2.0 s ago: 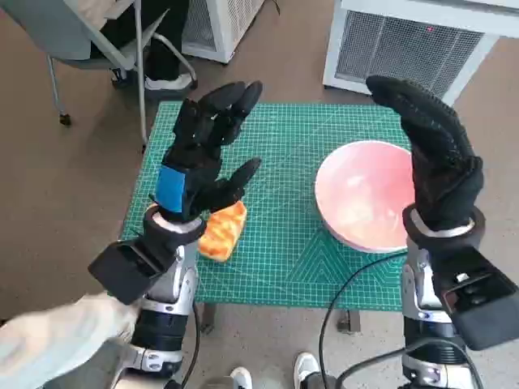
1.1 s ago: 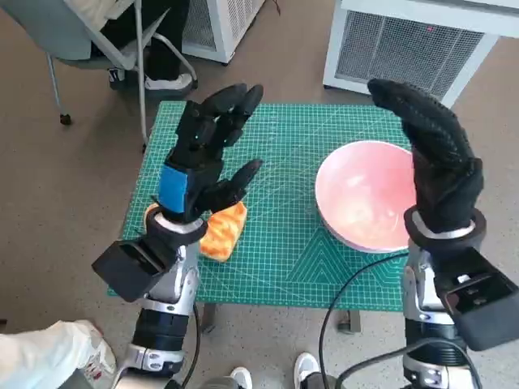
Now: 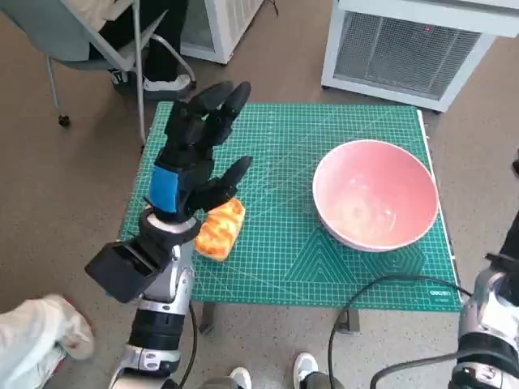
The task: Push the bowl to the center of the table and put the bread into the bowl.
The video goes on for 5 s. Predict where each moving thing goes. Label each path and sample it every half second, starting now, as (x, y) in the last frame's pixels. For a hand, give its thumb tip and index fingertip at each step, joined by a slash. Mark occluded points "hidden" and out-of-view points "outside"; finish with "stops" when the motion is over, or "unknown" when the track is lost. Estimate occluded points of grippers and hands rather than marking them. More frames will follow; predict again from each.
pink bowl: (378, 196) (378, 196) (378, 196) (353, 192) (328, 188) (319, 186) (313, 185) stops
left robot hand: (251, 158)/(248, 83) (247, 160)/(245, 87) (236, 162)/(231, 88) (225, 166)/(217, 94) (213, 169)/(203, 99) (201, 180)/(192, 113) (189, 193)/(181, 130) (187, 211)/(178, 147) (212, 235)/(203, 170) (232, 244)/(224, 181) (242, 237)/(230, 181)
right robot hand: (517, 201)/(515, 165) (517, 177)/(503, 158) (487, 170)/(455, 156) (460, 151)/(427, 141) (432, 133)/(399, 126) (442, 106)/(405, 92) (462, 77)/(420, 53) (490, 86)/(412, 17) (467, 152)/(388, 54) (444, 169)/(368, 72) (441, 171)/(366, 75)

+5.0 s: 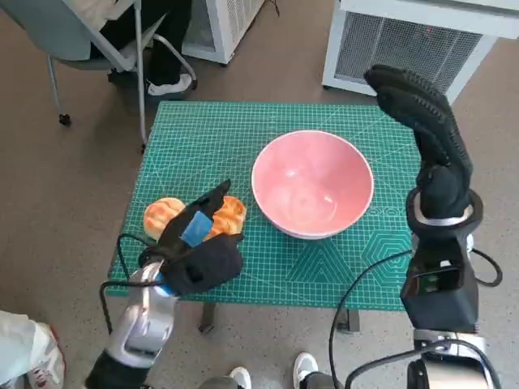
long ridged bread loaf: (221, 229) (220, 226) (218, 220) (212, 214) (202, 195) (209, 146) (268, 113) (310, 151) (305, 185) (307, 179) (308, 194)
left robot hand: (242, 237)/(230, 181) (243, 232)/(228, 180) (240, 227)/(229, 181) (233, 222)/(228, 181) (224, 208)/(220, 165) (230, 166)/(226, 115) (282, 141)/(294, 81) (316, 174)/(341, 135) (302, 194)/(335, 174) (299, 201)/(342, 148) (231, 179)/(269, 114)
right robot hand: (441, 171)/(366, 75) (441, 173)/(367, 79) (439, 175)/(367, 82) (436, 176)/(364, 83) (438, 175)/(367, 84) (440, 179)/(370, 88) (445, 183)/(375, 89) (443, 186)/(374, 92) (445, 190)/(378, 95) stops

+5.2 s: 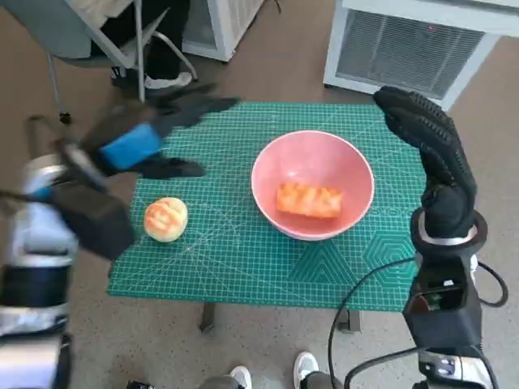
round bread bun: (165, 220) (165, 220) (165, 220) (165, 220) (164, 219) (169, 192) (216, 150) (273, 151) (310, 177) (305, 184) (308, 178)
left robot hand: (204, 170)/(239, 100) (191, 195)/(224, 133) (178, 220)/(208, 166) (167, 239)/(195, 194) (165, 236)/(194, 202) (174, 212)/(199, 179) (222, 176)/(246, 138) (275, 177)/(304, 141) (310, 199)/(344, 168) (319, 199)/(352, 158) (322, 174)/(350, 113)
right robot hand: (443, 190)/(375, 96) (443, 190)/(375, 95) (444, 189)/(375, 95) (445, 188)/(375, 95) (447, 190)/(378, 95) (449, 190)/(379, 95) (448, 189)/(379, 95) (447, 188)/(377, 94) (446, 189)/(377, 95) (452, 195)/(386, 99) (466, 190)/(394, 91)

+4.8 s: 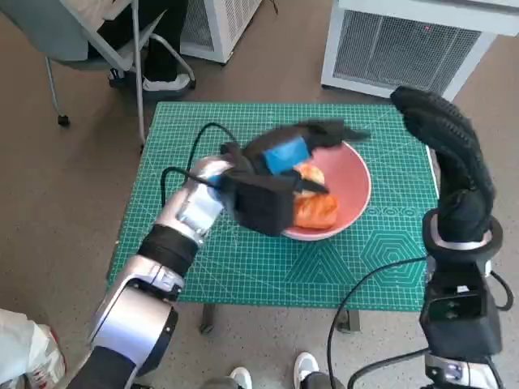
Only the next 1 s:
round bread bun: (304, 181) (314, 173) (309, 178)
left robot hand: (328, 191)/(369, 135) (313, 149)/(323, 80) (280, 144)/(294, 70)
right robot hand: (460, 194)/(392, 96) (475, 183)/(397, 85) (504, 162)/(391, 63)

